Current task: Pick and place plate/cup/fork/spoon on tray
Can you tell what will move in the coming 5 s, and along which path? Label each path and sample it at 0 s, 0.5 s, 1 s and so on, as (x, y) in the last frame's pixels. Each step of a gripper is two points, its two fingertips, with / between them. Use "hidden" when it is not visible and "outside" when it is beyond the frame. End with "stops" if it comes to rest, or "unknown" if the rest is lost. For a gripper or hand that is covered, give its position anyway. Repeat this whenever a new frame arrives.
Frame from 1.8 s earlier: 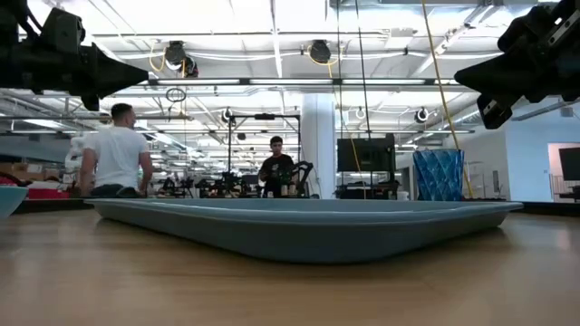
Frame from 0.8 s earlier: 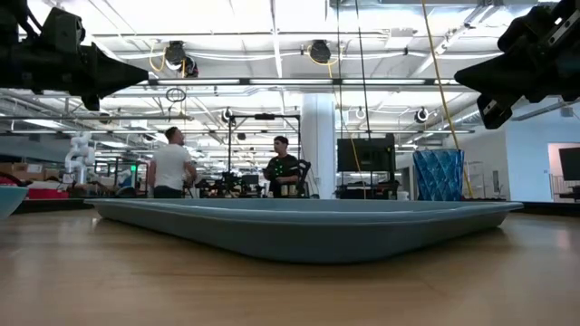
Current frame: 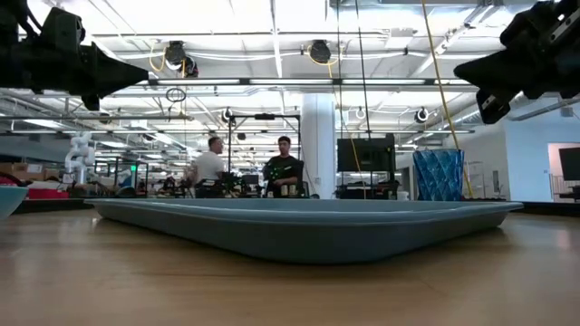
robot's left gripper: (149, 74)/(149, 74) (127, 11)/(126, 10) outside outside outside (174, 45)/(180, 40) (181, 145)/(187, 145) (179, 176)/(187, 177) (192, 186)/(203, 188) (184, 209)/(196, 213) (181, 210)/(185, 211)
robot's right gripper: (459, 78)/(459, 78) (460, 21)/(460, 21) outside outside outside outside outside outside outside outside outside

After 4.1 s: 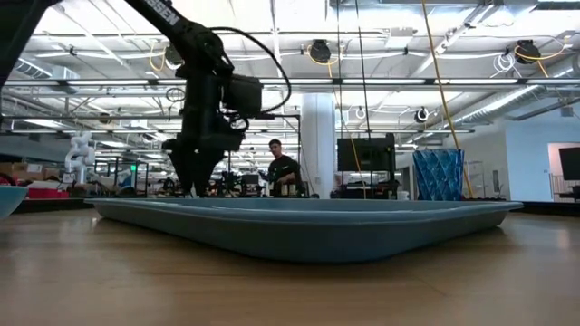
grey-blue tray: (304, 227) (307, 226) (311, 225) (315, 224) (327, 221) (329, 210) (324, 194) (318, 207) (312, 216) (306, 216) (295, 216)
robot's left gripper: (188, 193)/(200, 195) (184, 210)/(195, 214) (180, 210)/(184, 211) (165, 208)/(170, 209) (151, 203)/(158, 204) (156, 194)/(163, 195) (150, 176)/(157, 177) (127, 190)/(136, 192) (124, 212)/(133, 214) (119, 212)/(132, 215) (108, 207)/(130, 211)

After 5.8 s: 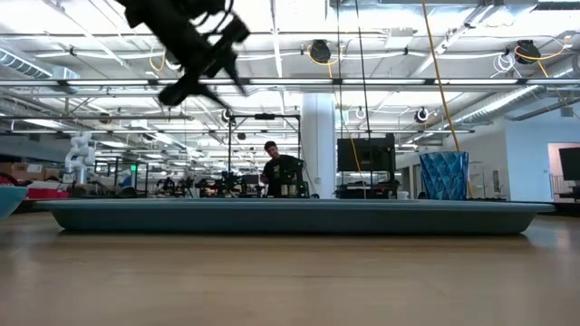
teal plate: (11, 200) (11, 200) (11, 200) (11, 200) (11, 200) (11, 200) hidden (27, 124) (161, 139) (250, 176) (272, 191)
robot's left gripper: (234, 110)/(248, 97) (171, 62)/(171, 50) (51, 95)/(37, 81) (8, 131)/outside outside outside outside outside (89, 139)/(89, 138) (172, 175)/(173, 175) (199, 174)/(201, 173)

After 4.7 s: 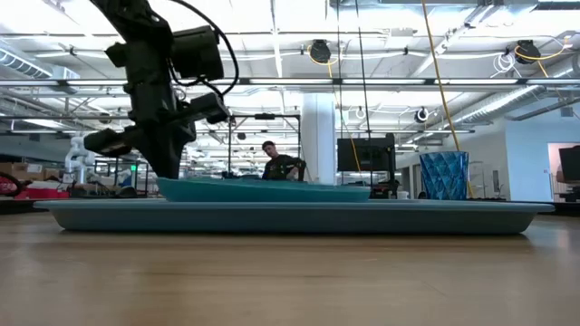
teal plate: (264, 192) (278, 190) (290, 190) (290, 194) (282, 197) (274, 197) (268, 197) stops
robot's left gripper: (172, 187)/(173, 187) (207, 168)/(212, 166) (199, 172)/(206, 170) (212, 179)/(218, 177) (210, 194)/(218, 190) (202, 194)/(211, 190) (197, 190)/(205, 185) (218, 179)/(223, 172) (277, 118)/(281, 108) (226, 37)/(228, 30) (189, 119)/(191, 117)
robot's right gripper: outside outside outside outside outside outside outside outside outside (369, 30)/(373, 34) (412, 82)/(417, 83)

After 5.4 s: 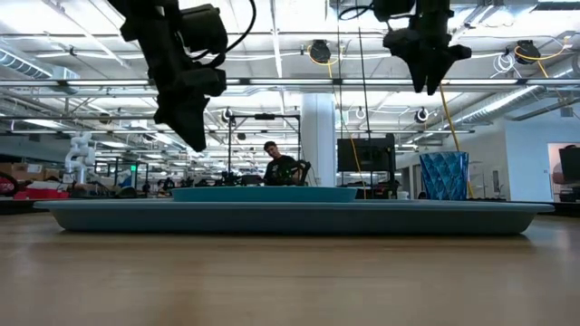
blue patterned cup: (444, 182) (444, 182) (443, 182) (445, 183) (447, 183) (448, 184) (447, 185) (452, 183) (456, 182) (459, 177) (446, 154)
robot's left gripper: (201, 151)/(204, 149) (202, 148)/(204, 145) (201, 147)/(203, 145) (199, 146)/(202, 143) (198, 143)/(201, 139) (198, 143)/(201, 139) (197, 142)/(200, 138) (191, 145)/(194, 141) stops
robot's right gripper: (423, 90)/(434, 92) (427, 127)/(441, 127) (429, 147)/(440, 146) (430, 151)/(436, 150) (429, 142)/(436, 140) (431, 150)/(444, 145) (439, 158)/(452, 152) (431, 142)/(446, 136) (431, 160)/(445, 154) (444, 159)/(444, 159) (434, 122)/(434, 122)

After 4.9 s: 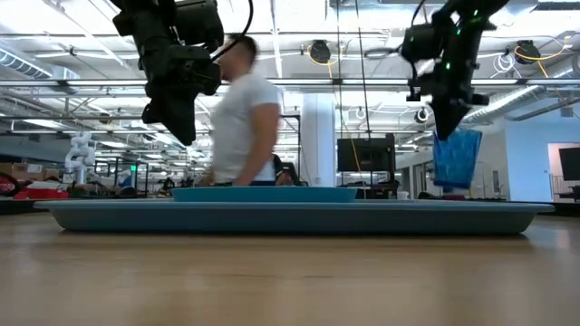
blue patterned cup: (456, 160) (408, 130) (384, 160) (381, 174) stops
robot's left gripper: (189, 144)/(192, 140) (191, 144)/(194, 140) (190, 143)/(193, 139) (189, 142)/(192, 138) (188, 143)/(191, 138) (187, 142)/(190, 138) (194, 143)/(197, 138) (172, 152)/(177, 150) stops
robot's right gripper: (438, 130)/(438, 130) (393, 100)/(393, 100) (374, 130)/(374, 130) (372, 142)/(372, 142) (369, 140)/(375, 141) (366, 113)/(377, 117) (321, 78)/(333, 91) (324, 67)/(339, 83) (354, 97)/(374, 109) (350, 144)/(372, 158) (354, 154)/(375, 168)

